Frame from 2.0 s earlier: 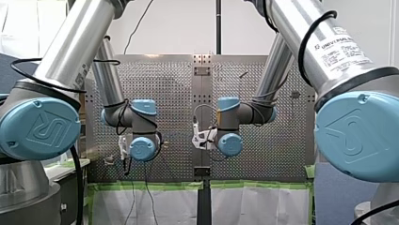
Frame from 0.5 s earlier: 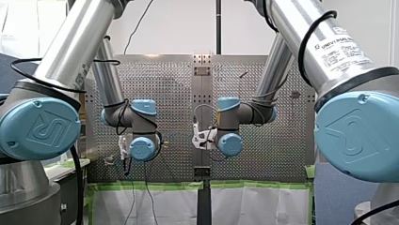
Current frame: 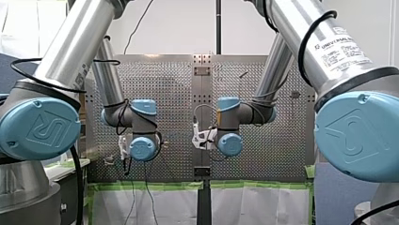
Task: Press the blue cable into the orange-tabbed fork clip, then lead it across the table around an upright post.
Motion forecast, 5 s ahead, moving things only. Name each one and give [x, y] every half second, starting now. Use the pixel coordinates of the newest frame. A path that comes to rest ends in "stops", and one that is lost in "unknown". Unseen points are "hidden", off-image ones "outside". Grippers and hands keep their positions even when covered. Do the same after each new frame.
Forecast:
robot's left gripper: [157, 137] [157, 137] [157, 137] [157, 137] [157, 137] [157, 137] [157, 137] [156, 140] [154, 145] stops
robot's right gripper: [214, 133] [214, 133] [214, 133] [214, 133] [214, 133] [214, 133] [214, 133] [214, 132] [214, 132] [209, 138] [208, 155]

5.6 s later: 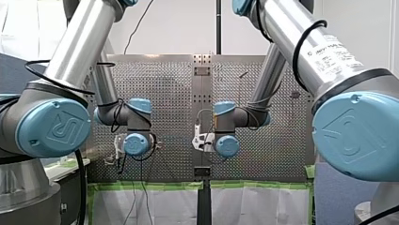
robot's left gripper: [152, 140] [150, 141] [149, 142] [150, 147] [145, 160] [144, 157] [141, 155] [142, 155] [143, 153] [140, 151] [139, 152]
robot's right gripper: [214, 139] [220, 143] [216, 158] [214, 159] [212, 158] [211, 156] [212, 156] [214, 157] [217, 156] [219, 153] [220, 153]

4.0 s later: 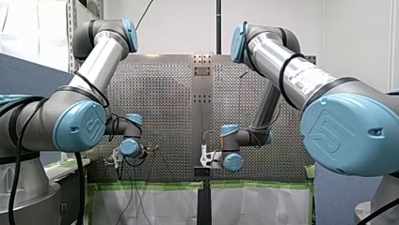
robot's left gripper: [143, 153] [140, 151] [139, 152] [140, 155] [141, 159] [142, 163] [144, 157] [147, 156] [147, 152] stops

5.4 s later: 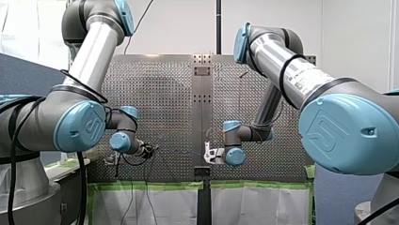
robot's left gripper: [151, 152] [152, 152] [158, 145] [168, 143] [167, 145] [167, 152] [166, 149] [166, 148] [166, 149] [167, 150] [164, 151]

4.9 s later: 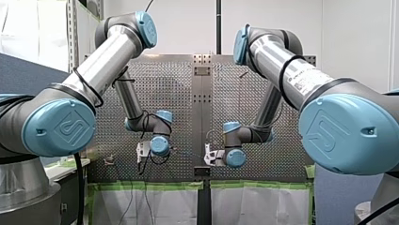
blue cable: [147, 173] [146, 173] [146, 173] [146, 173] [147, 173] [147, 173] [150, 167] [152, 160] [154, 155] [155, 151] [156, 147]
robot's left gripper: [165, 151] [165, 151] [166, 151] [166, 150] [166, 151] [166, 151] [169, 144] [173, 129] [176, 119] [178, 111] [181, 106]
robot's right gripper: [221, 156] [221, 156] [221, 157] [221, 157] [221, 157] [221, 157] [221, 151] [221, 130] [221, 115] [221, 106] [221, 95]

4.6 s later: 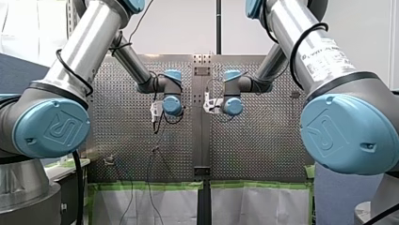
blue cable: [155, 150] [157, 146] [158, 142] [160, 139] [161, 135] [163, 132] [164, 131] [165, 130] [166, 129] stops
robot's left gripper: [179, 110] [181, 105] [181, 96] [184, 86] [188, 76] [191, 70] [194, 63] [196, 60] [200, 60] [207, 62] [216, 61]
robot's right gripper: [220, 105] [221, 93] [222, 83] [225, 75] [229, 69] [233, 62] [239, 59] [244, 58] [249, 56] [257, 57] [266, 57]

